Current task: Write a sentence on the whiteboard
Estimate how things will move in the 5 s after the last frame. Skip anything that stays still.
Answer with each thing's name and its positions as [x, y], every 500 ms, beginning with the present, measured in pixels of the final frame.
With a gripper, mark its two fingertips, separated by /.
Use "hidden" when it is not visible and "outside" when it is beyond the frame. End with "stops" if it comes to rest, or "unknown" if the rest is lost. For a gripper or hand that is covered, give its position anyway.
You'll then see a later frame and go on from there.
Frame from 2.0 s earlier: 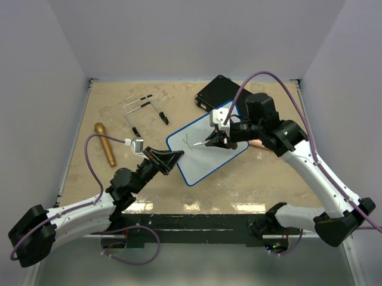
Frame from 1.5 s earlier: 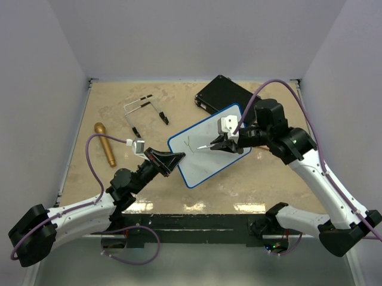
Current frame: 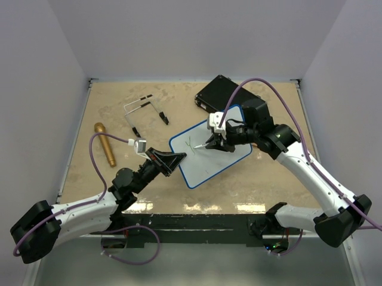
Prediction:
white marker pen: [205, 145] [205, 141] [207, 146] [205, 144] [207, 140] [209, 139] [209, 141] [210, 144] [211, 143] [212, 139] [213, 139]
robot's right gripper: [206, 145]/[206, 143] [208, 139]/[208, 137] [210, 144]/[210, 142] [206, 144]/[206, 142] [210, 140]/[210, 138] [210, 139]/[210, 137] [210, 140]/[210, 138] [211, 145]/[212, 143] [213, 143]/[213, 142] [213, 135]/[213, 133] [214, 140]/[214, 138]

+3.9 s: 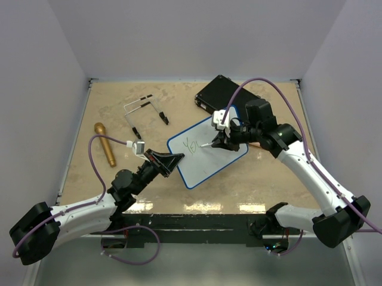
white marker pen: [211, 144] [212, 140] [213, 138] [216, 142] [221, 135] [222, 135] [221, 132] [217, 133] [218, 139] stops
robot's right gripper: [213, 144]/[213, 142] [213, 136]/[213, 134] [213, 138]/[214, 136] [218, 143]/[218, 141] [223, 136]/[223, 133] [224, 135]/[224, 133] [222, 133]/[223, 131] [218, 135]/[218, 133] [219, 136]/[219, 134] stops

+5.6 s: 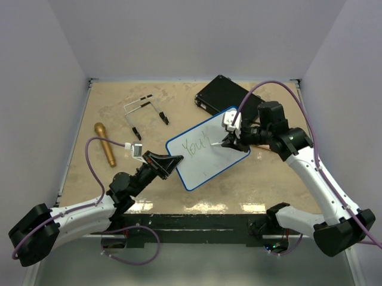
white marker pen: [222, 143] [222, 138] [223, 135] [223, 135] [224, 135] [223, 132] [222, 130] [223, 136] [229, 132] [230, 132] [239, 131]
robot's left gripper: [182, 155]/[182, 155] [182, 155]/[183, 155] [182, 155]/[182, 155] [182, 155]/[182, 155] [182, 155]/[182, 155] [181, 154]/[182, 154] [181, 154]/[182, 154] [182, 155]/[182, 155] [181, 155]/[182, 155] [179, 154]/[179, 154] [174, 150]/[174, 150]
robot's right gripper: [223, 143]/[223, 141] [221, 136]/[222, 134] [224, 135]/[224, 133] [223, 135]/[224, 133] [225, 135]/[226, 133] [226, 132]/[226, 130] [223, 130]/[224, 128] [223, 138]/[224, 136] [228, 132]/[229, 130] [231, 132]/[231, 130] [240, 134]/[240, 131]

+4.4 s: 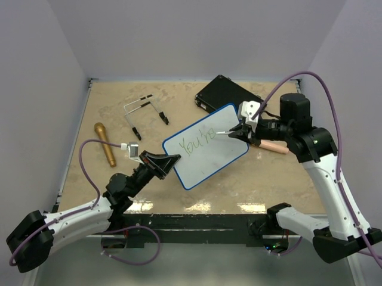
blue-framed whiteboard: [205, 147] [204, 148] [204, 150] [208, 150] [216, 139] [220, 126] [219, 123] [218, 121] [217, 120] stops
white marker pen: [229, 132] [237, 131] [244, 131] [239, 135] [225, 142] [216, 145] [214, 143] [213, 144] [214, 149] [213, 146] [210, 143]
robot's left gripper: [179, 154]/[179, 154] [175, 151]/[175, 151] [176, 155]/[176, 155] [177, 154]/[177, 154] [190, 143]/[191, 144] [196, 132]/[196, 132] [195, 130]/[196, 130] [196, 130]/[196, 130] [194, 130]/[195, 130] [191, 131]/[191, 131] [191, 132]/[192, 132]
robot's right gripper: [230, 133]/[230, 130] [238, 134]/[238, 132] [245, 131]/[246, 129] [246, 132]/[246, 130] [225, 144]/[226, 142] [216, 145]/[216, 143] [215, 142]/[215, 140] [213, 143]/[213, 141] [215, 149]/[215, 147] [214, 144]/[214, 142] [210, 143]/[211, 141]

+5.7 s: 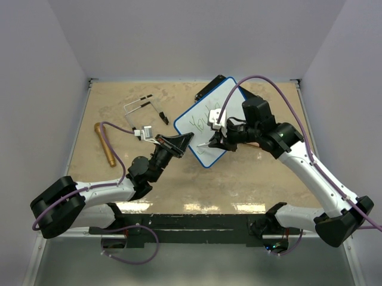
blue-framed whiteboard: [215, 122] [215, 123] [215, 123] [214, 122] [210, 121] [208, 126] [210, 130] [211, 130] [212, 129] [211, 127] [210, 124]
white marker pen: [208, 144] [208, 145] [208, 147] [209, 147] [215, 138] [217, 145] [211, 149] stops
robot's left gripper: [192, 132]/[192, 132] [192, 132]/[192, 132] [192, 132]/[192, 132] [191, 132]/[191, 132] [185, 132]/[186, 132] [181, 139]/[181, 139] [184, 141]/[185, 141] [187, 138]/[188, 138] [188, 138]/[188, 138] [188, 138]/[188, 138] [185, 135]/[185, 136]
robot's right gripper: [209, 143]/[210, 142] [209, 145]/[209, 143] [208, 146]/[208, 144] [209, 149]/[209, 147] [216, 137]/[216, 135] [219, 145]/[219, 143] [210, 149]/[210, 147] [212, 145]/[212, 143] [209, 146]/[209, 144] [209, 149]/[209, 147] [210, 150]/[210, 148]

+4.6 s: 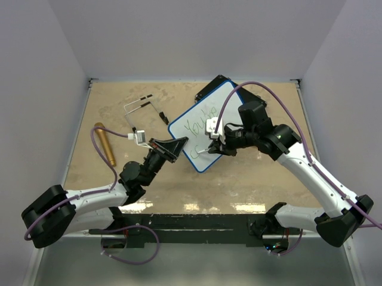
blue-framed whiteboard: [211, 126] [210, 124] [209, 124] [208, 123] [207, 122] [206, 121] [204, 125] [205, 129] [206, 130] [208, 135] [209, 134]
white marker pen: [209, 150] [208, 147] [207, 143] [207, 142] [208, 142] [211, 145] [217, 141] [216, 144] [215, 144] [212, 145] [210, 145]
robot's left gripper: [186, 136]/[187, 137] [185, 135]/[185, 135] [184, 135]/[184, 135] [184, 135]/[184, 135] [182, 134]/[183, 134] [181, 133]/[181, 133] [177, 138]/[178, 138] [178, 141]/[178, 141] [179, 141]/[179, 141] [182, 144]/[183, 144] [183, 143]/[184, 143]
robot's right gripper: [209, 150]/[209, 148] [210, 149]/[210, 147] [208, 143]/[208, 141] [207, 141]/[208, 139] [209, 142]/[209, 140] [211, 145]/[211, 143] [217, 141]/[217, 139] [216, 144]/[217, 142] [216, 144]/[216, 142] [212, 146]/[212, 144] [210, 146]/[210, 144]

